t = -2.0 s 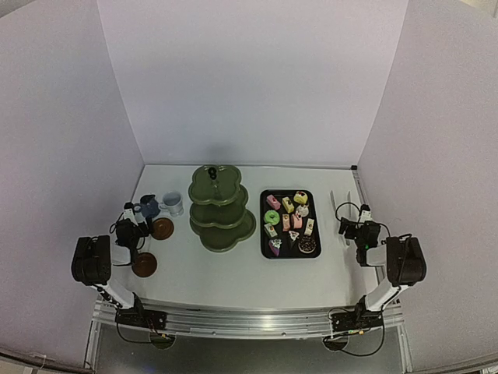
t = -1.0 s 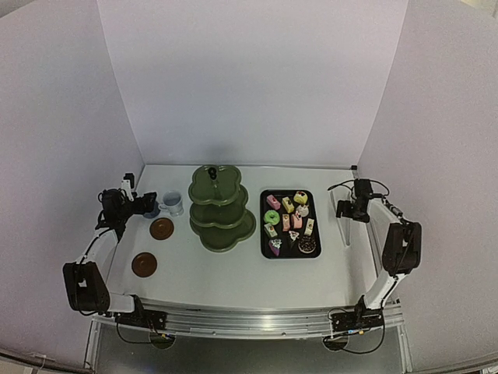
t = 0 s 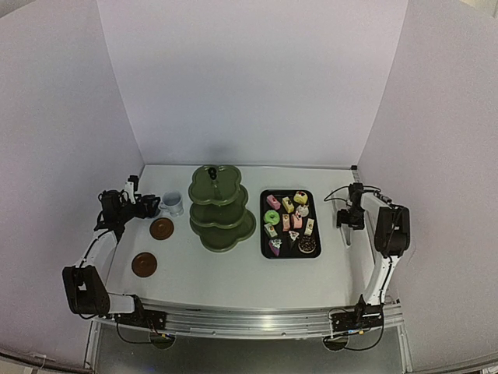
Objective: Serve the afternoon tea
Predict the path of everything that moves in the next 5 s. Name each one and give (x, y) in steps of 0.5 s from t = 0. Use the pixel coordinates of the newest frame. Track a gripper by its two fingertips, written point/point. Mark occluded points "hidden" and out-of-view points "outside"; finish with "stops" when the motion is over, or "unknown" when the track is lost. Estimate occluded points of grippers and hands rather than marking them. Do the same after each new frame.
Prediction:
metal serving tongs: (342, 217) (347, 207) (349, 197) (335, 199) (331, 208) (324, 219) (318, 229) (316, 234) (313, 232) (304, 213) (267, 229)
cream rectangular cake slice: (309, 227) (309, 227) (309, 227) (309, 227) (309, 227) (309, 227) (309, 227) (309, 227) (307, 222) (296, 197) (253, 216)
left gripper: (155, 195)/(160, 199) (155, 195)/(160, 199) (155, 195)/(161, 199) (155, 195)/(163, 199) (155, 195)/(164, 201) (155, 195)/(165, 205) (155, 195)/(165, 209) (155, 196)/(166, 213) (155, 195)/(166, 214) stops
right gripper: (338, 227)/(351, 226) (343, 214)/(355, 213) (345, 203)/(357, 201) (332, 208)/(344, 204) (329, 218)/(339, 213) (322, 227)/(333, 223) (316, 236)/(326, 233) (314, 239)/(324, 237) (311, 237)/(320, 234) (303, 221)/(311, 218) (267, 236)/(273, 230)

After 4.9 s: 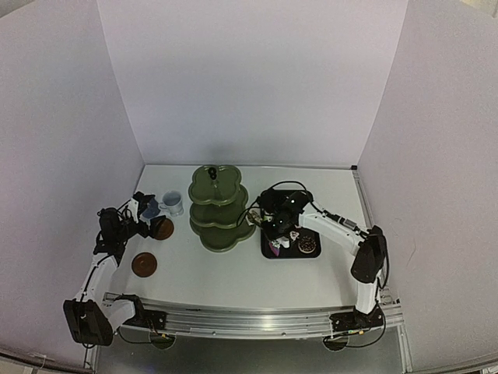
metal serving tongs: (268, 228) (261, 232) (260, 234) (273, 238) (285, 243) (293, 252) (291, 258) (287, 257) (280, 252) (265, 249) (241, 248)
cream rectangular cake slice: (254, 216) (247, 220) (241, 223) (241, 223) (240, 223) (240, 223) (240, 223) (240, 223) (240, 223) (240, 223) hidden
purple cake wedge: (275, 247) (275, 247) (275, 247) (275, 247) (275, 247) (275, 247) (275, 247) (271, 244) (262, 237) (245, 233) (222, 235)
right gripper: (268, 236)/(274, 230) (261, 238)/(267, 232) (260, 239)/(267, 232) (273, 246)/(281, 239) (286, 252)/(295, 245) (294, 261)/(303, 254) (292, 266)/(300, 259) (288, 266)/(296, 260) (283, 262)/(290, 256) (268, 259)/(275, 253) (244, 258)/(250, 252)

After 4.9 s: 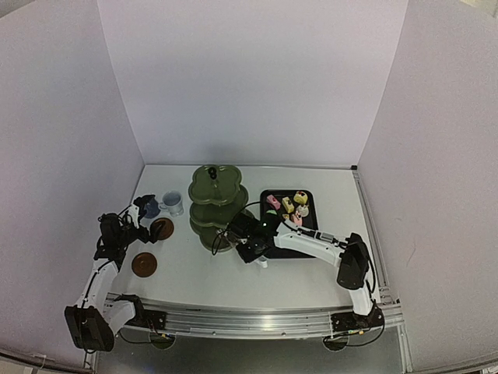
metal serving tongs: (242, 248) (237, 248) (242, 249) (260, 254) (286, 259) (296, 260) (298, 257) (299, 255) (300, 252) (283, 260) (229, 262)
chocolate cake wedge: hidden hidden hidden hidden hidden hidden hidden hidden hidden (257, 244) (207, 246)
left gripper: (155, 195)/(165, 222) (155, 195)/(165, 222) (155, 195)/(165, 222) (155, 195)/(165, 222) (155, 195)/(165, 223) (155, 195)/(166, 223) (155, 195)/(166, 223) (155, 195)/(166, 223) (154, 195)/(165, 222) (145, 202)/(162, 225) (136, 206)/(159, 225)
right gripper: (244, 258)/(251, 252) (240, 257)/(246, 251) (244, 259)/(251, 251) (261, 264)/(270, 256) (285, 269)/(296, 264) (294, 270)/(305, 268) (295, 267)/(306, 265) (296, 263)/(305, 262) (299, 261)/(307, 259) (286, 271)/(293, 265) (234, 275)/(240, 268)

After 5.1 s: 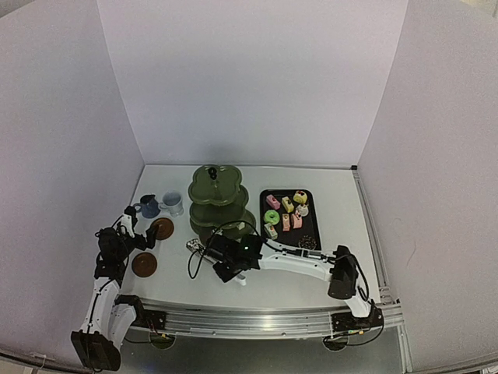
metal serving tongs: (216, 263) (205, 245) (212, 241) (213, 241) (214, 242) (214, 242) (214, 242) (215, 243) (220, 244) (229, 252) (249, 256)
chocolate cake wedge: (195, 246) (187, 224) hidden hidden hidden hidden hidden hidden hidden hidden hidden
right gripper: (222, 275)/(228, 268) (208, 259)/(216, 254) (212, 254)/(220, 250) (213, 255)/(221, 250) (214, 255)/(222, 250) (214, 255)/(223, 249) (214, 255)/(223, 249) (215, 257)/(225, 251) (220, 258)/(229, 252) (231, 265)/(240, 258) (251, 270)/(261, 263)

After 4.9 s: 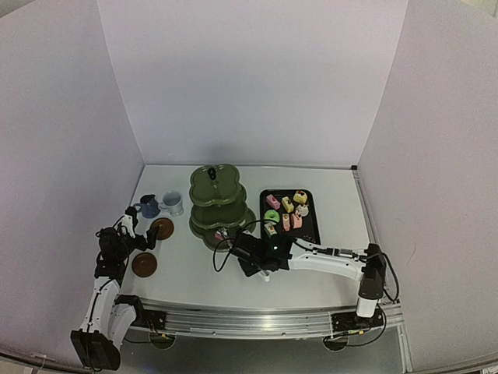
metal serving tongs: (244, 256) (263, 256) (282, 256) (285, 254) (285, 252) (285, 240) (282, 225) (277, 210) (270, 201) (262, 206) (256, 208)
green rectangular cake slice: (270, 231) (270, 231) (270, 231) (271, 230) (272, 229) (269, 218) (262, 206) (254, 196) (245, 193) hidden hidden
right gripper: (247, 270)/(256, 263) (264, 269)/(274, 263) (282, 268)/(292, 262) (284, 265)/(295, 260) (284, 263)/(294, 259) (286, 252)/(294, 248) (285, 236)/(291, 230) (281, 219)/(286, 212) (275, 207)/(278, 200) (267, 211)/(269, 204) (261, 214)/(263, 207)

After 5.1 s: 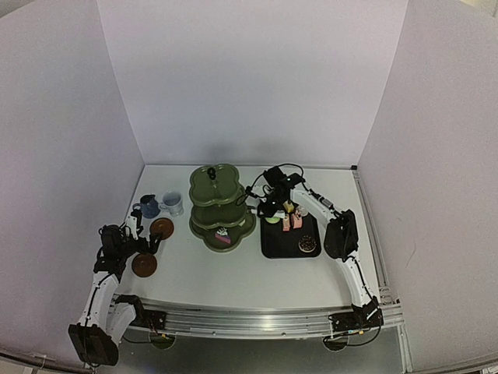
metal serving tongs: (255, 209) (255, 207) (257, 209) (263, 209) (271, 212) (288, 214) (302, 227) (299, 236) (296, 240) (295, 219) (265, 228)
purple cake wedge: (223, 235) (223, 235) (221, 235) (217, 235) (214, 235) stops
salmon pink rectangular cake slice: (286, 223) (286, 223) (286, 223) (286, 223) (286, 223) (286, 223) (286, 223) (286, 223) (287, 223) (280, 194) (238, 208)
right gripper: (260, 214)/(262, 207) (259, 214)/(263, 205) (260, 216)/(264, 206) (267, 215)/(270, 206) (274, 219)/(278, 209) (291, 223)/(297, 215) (302, 237)/(310, 230) (299, 245)/(309, 240) (296, 248)/(305, 245) (297, 233)/(305, 229) (274, 242)/(280, 235)

